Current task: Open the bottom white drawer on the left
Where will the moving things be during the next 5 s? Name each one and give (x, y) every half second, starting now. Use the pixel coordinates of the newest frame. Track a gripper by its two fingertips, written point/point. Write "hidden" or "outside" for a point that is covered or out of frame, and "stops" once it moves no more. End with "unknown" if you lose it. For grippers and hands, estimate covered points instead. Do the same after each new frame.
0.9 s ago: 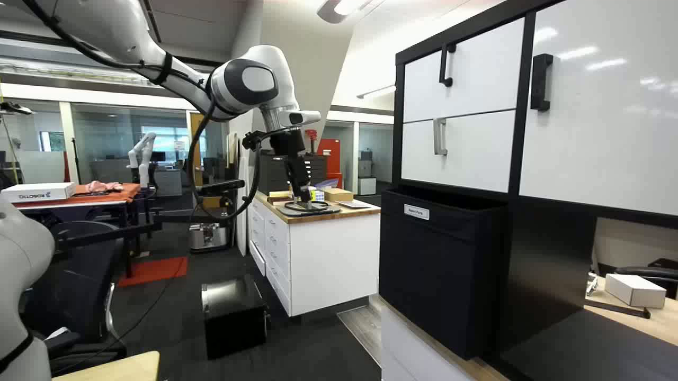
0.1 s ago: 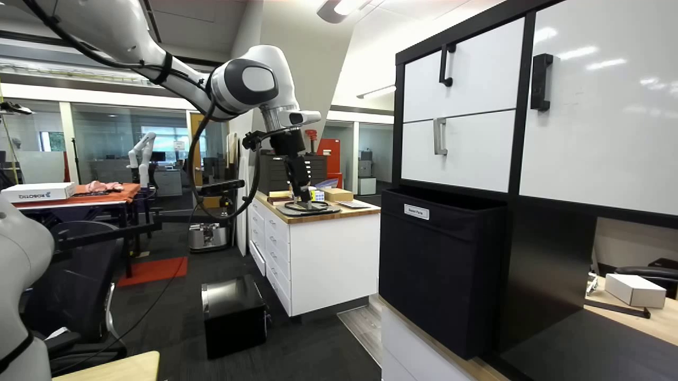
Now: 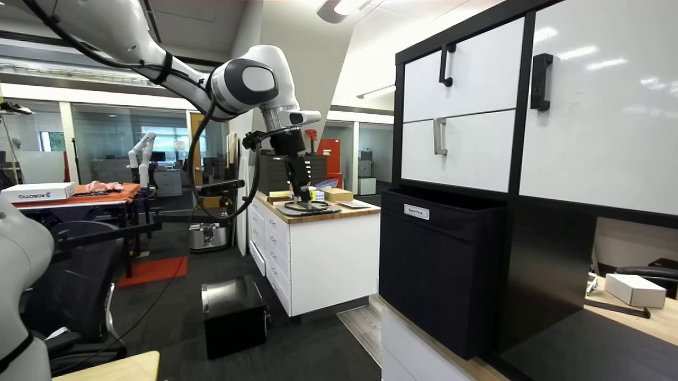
white drawer with silver handle: (457, 150) (457, 150) (457, 150) (457, 150) (457, 150) (457, 150) (457, 150) (457, 150) (457, 150) (454, 150) (441, 150)
gripper: (307, 200)/(300, 196) (320, 197)/(313, 192) (353, 188)/(342, 182) (392, 173)/(375, 169) (418, 153)/(396, 152) (437, 146)/(412, 147) (449, 148)/(424, 149) (444, 148)/(433, 149) (442, 149)/(437, 149) (435, 148)/(431, 149) (415, 148)/(410, 148)

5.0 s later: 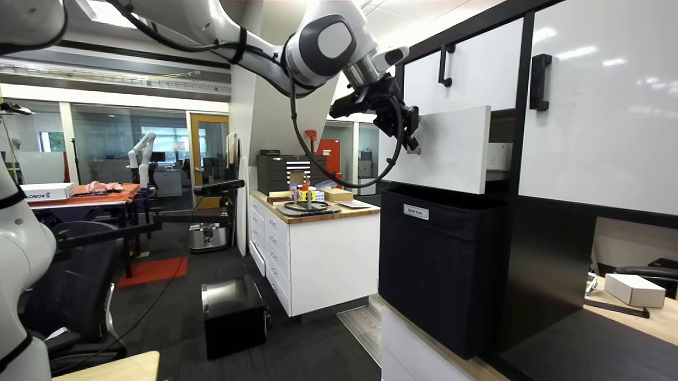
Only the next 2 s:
white drawer with silver handle: (441, 150) (429, 151) (417, 151) stops
gripper: (415, 148)/(410, 148) (388, 148)/(384, 148) (368, 148)/(365, 148) (343, 178)/(336, 176) (304, 188)/(294, 181)

